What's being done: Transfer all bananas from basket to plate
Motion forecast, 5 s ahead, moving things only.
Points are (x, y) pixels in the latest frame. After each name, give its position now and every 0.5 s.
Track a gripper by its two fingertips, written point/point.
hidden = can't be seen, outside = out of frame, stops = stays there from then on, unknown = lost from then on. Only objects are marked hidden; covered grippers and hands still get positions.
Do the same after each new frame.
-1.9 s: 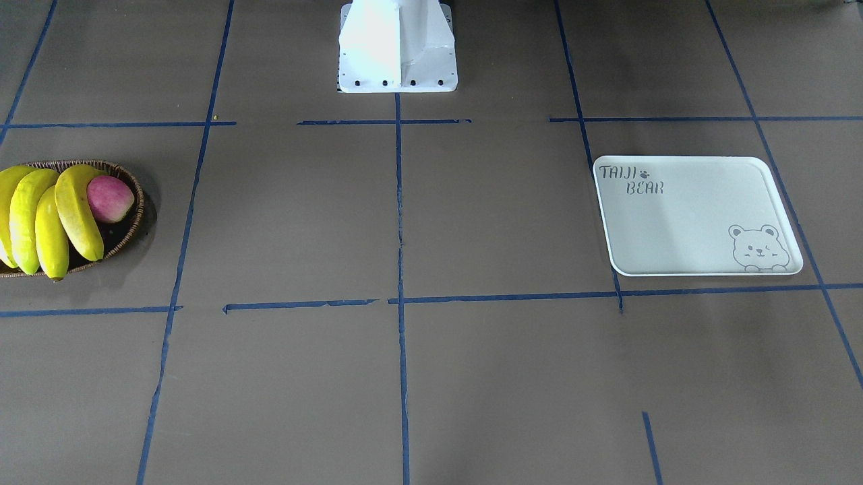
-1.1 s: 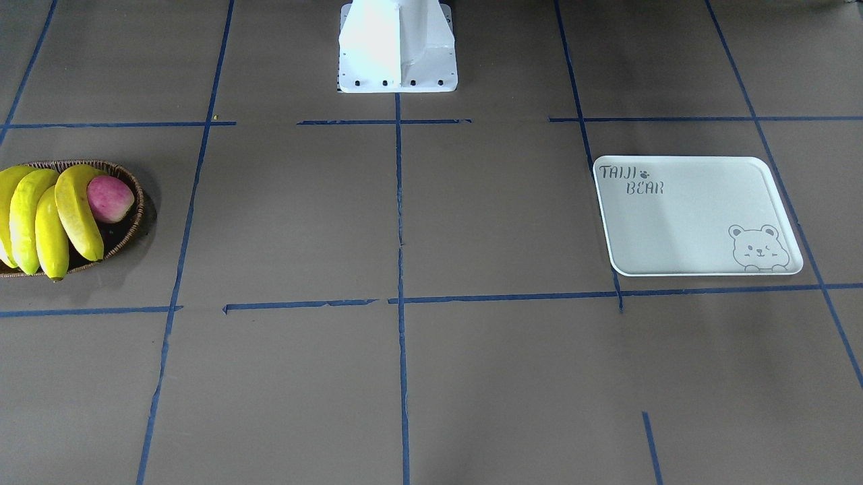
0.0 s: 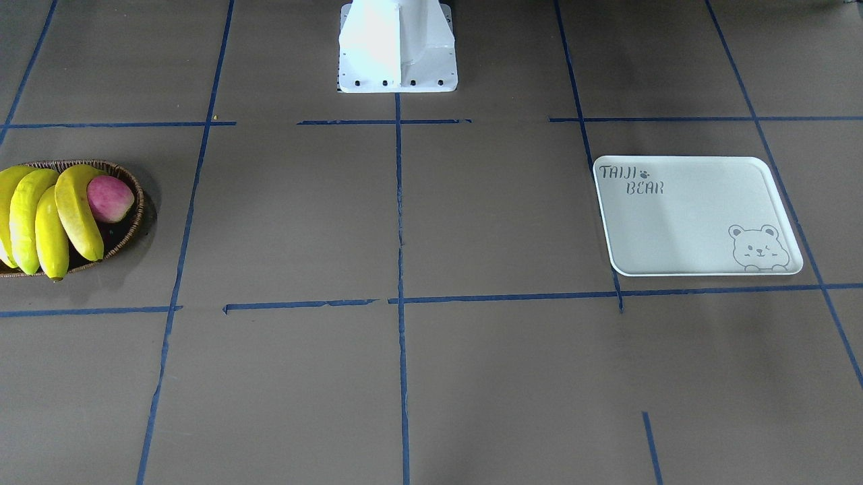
robot's right gripper: outside outside outside outside outside (58, 181)/(2, 190) (91, 171)/(41, 182) (96, 176)/(48, 186) (96, 181)/(57, 189) (91, 184)/(66, 189) (76, 176)/(55, 181)

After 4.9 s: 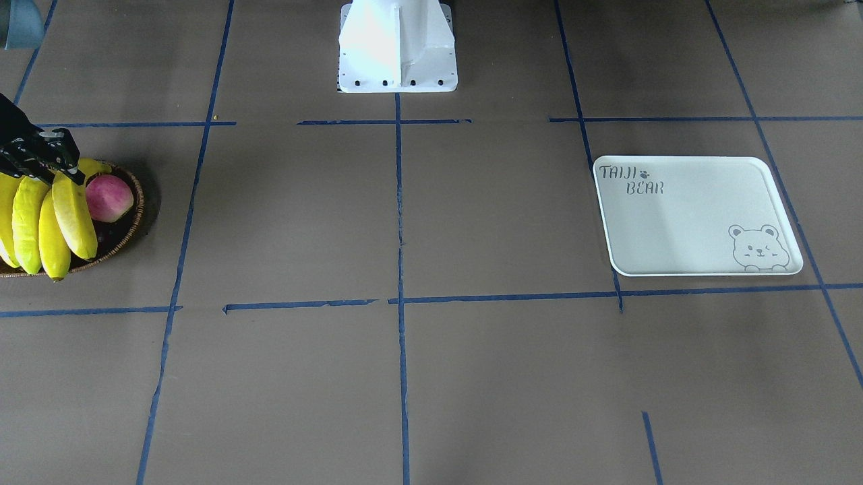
golden yellow banana: (74, 209) (93, 188) (159, 171) (257, 155) (326, 142) (351, 133) (376, 124) (394, 117) (397, 117) (401, 117) (481, 157)
robot's left gripper: outside outside outside/(862, 191) (785, 210)/(755, 206) (656, 204)/(624, 193) (502, 173)/(469, 166) (430, 138)/(395, 131) (397, 127)/(363, 119) (381, 124)/(368, 120) (387, 126)/(374, 123) (442, 177)/(430, 176)
robot's right gripper: (82, 181)/(61, 185) (76, 154)/(56, 161) (212, 143)/(194, 151) (294, 123)/(276, 132) (340, 107)/(322, 117) (379, 91)/(361, 103) (389, 83)/(372, 95) (392, 79)/(375, 92) (392, 79)/(373, 93) (394, 61)/(353, 93) (373, 39)/(332, 74)

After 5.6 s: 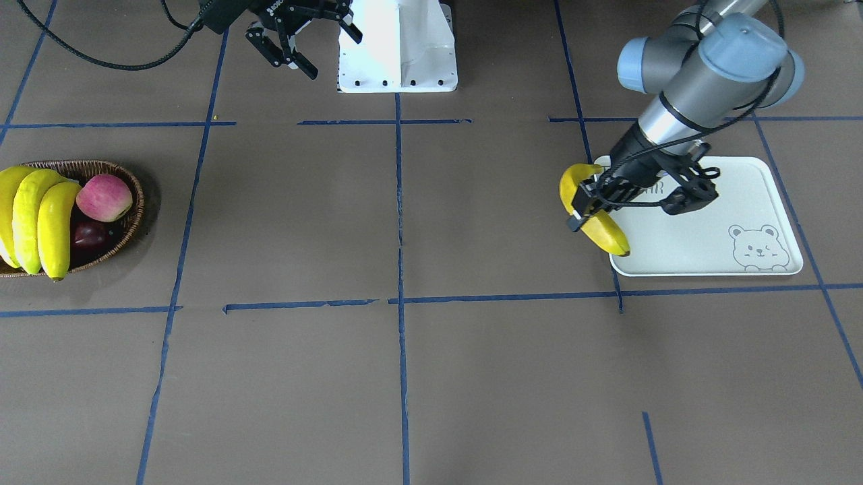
golden yellow banana: (591, 212) (667, 206) (741, 201) (751, 211) (759, 219) (761, 224) stops
robot's left gripper: (582, 225)/(570, 227) (697, 216)/(685, 220) (738, 215)/(726, 220) (765, 221)/(752, 225) (774, 219)/(745, 229) (781, 214)/(742, 226) (771, 182)/(729, 193) (715, 169)/(674, 181) (695, 168)/(655, 180) stops
robot's right gripper: (358, 41)/(317, 74) (334, 73)/(292, 99) (319, 88)/(277, 111) (318, 89)/(275, 112) (305, 95)/(262, 116) (254, 113)/(208, 130) (135, 130)/(80, 144) (57, 147)/outside (46, 167)/outside (48, 174)/(9, 179) (55, 182)/(17, 186)

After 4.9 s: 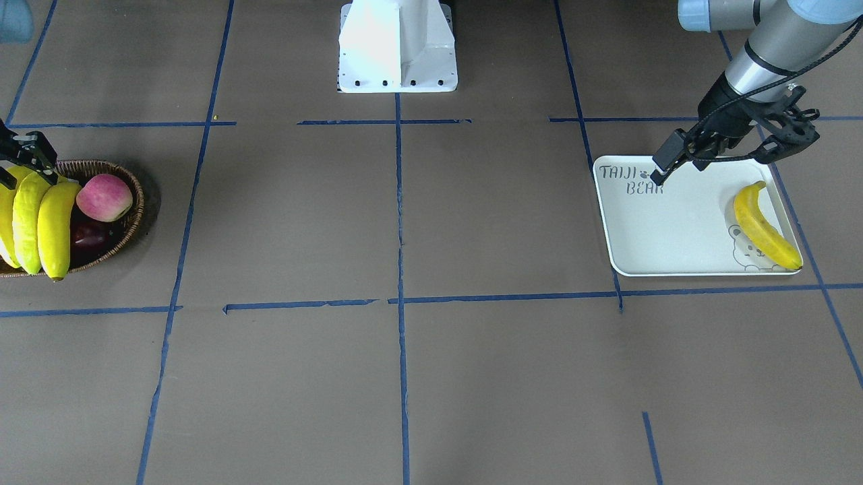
bright yellow banana: (27, 217) (27, 217) (20, 215) (12, 213) (43, 206) (139, 191) (234, 177) (312, 153) (378, 123) (385, 120) (387, 118)
robot's left gripper: (696, 169)/(656, 182) (696, 168)/(656, 181) (695, 168)/(656, 181) (695, 168)/(656, 181) (695, 168)/(656, 181) (668, 170)/(628, 181) (553, 155)/(514, 158) (499, 163)/(465, 154) (443, 157)/(405, 144) (411, 143)/(372, 128) (396, 131)/(362, 116)
robot's right gripper: (55, 181)/(17, 186) (55, 185)/(17, 189) (51, 187)/(23, 190) (41, 188)/(21, 190) (5, 169)/outside (50, 147)/(32, 154) (218, 141)/(200, 149) (341, 105)/(325, 115) (383, 81)/(367, 92) (391, 77)/(375, 88) (392, 76)/(376, 88)

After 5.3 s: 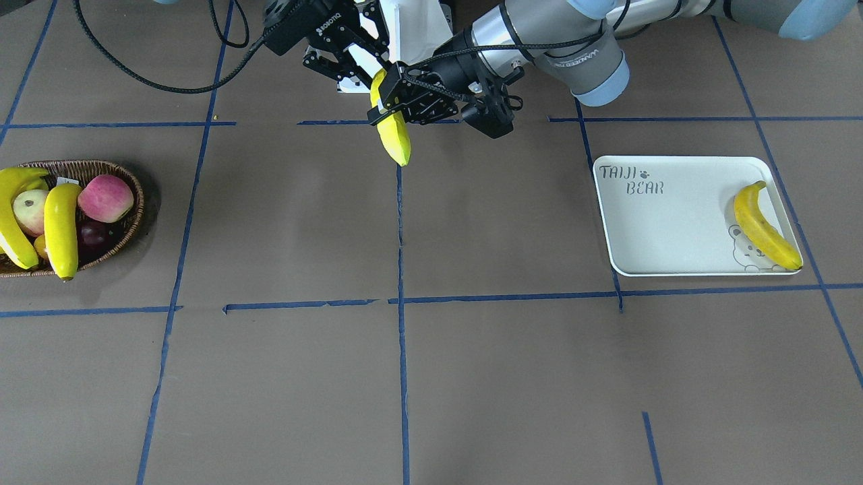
bright yellow banana: (388, 117) (393, 122) (478, 172) (573, 228) (622, 226) (669, 221) (716, 215) (722, 218) stops
robot's left gripper: (385, 127)/(367, 119) (387, 132)/(373, 126) (435, 194)/(421, 193) (568, 244)/(555, 246) (682, 234)/(670, 237) (712, 231)/(699, 235) (722, 228)/(709, 232) (731, 226)/(710, 232) (737, 208)/(696, 218) (679, 173)/(635, 183) (596, 156)/(552, 165)
robot's right gripper: (393, 72)/(375, 85) (400, 55)/(362, 84) (397, 42)/(354, 76) (393, 36)/(350, 71) (363, 62)/(319, 91) (341, 79)/(297, 104) (339, 80)/(295, 105) (338, 81)/(294, 105) (306, 100)/(260, 121) (199, 125)/(149, 141) (66, 130)/(16, 146)

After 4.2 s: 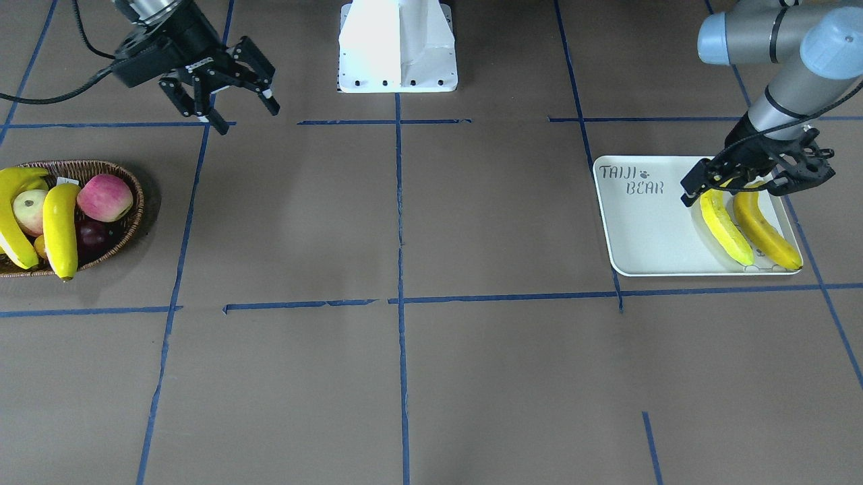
curved yellow banana: (11, 216) (11, 216) (11, 216) (11, 216) (11, 216) (11, 216) (11, 216) (10, 213) (7, 207) (4, 200) (5, 198)
robot's left gripper: (728, 193)/(686, 204) (642, 165)/(598, 175) (575, 152)/(531, 161) (546, 144)/(503, 154) stops
robot's right gripper: (275, 112)/(228, 131) (155, 126)/(103, 143) (25, 136)/outside outside outside (13, 172)/outside (15, 179)/outside (15, 184)/outside (14, 187)/outside (7, 188)/outside outside

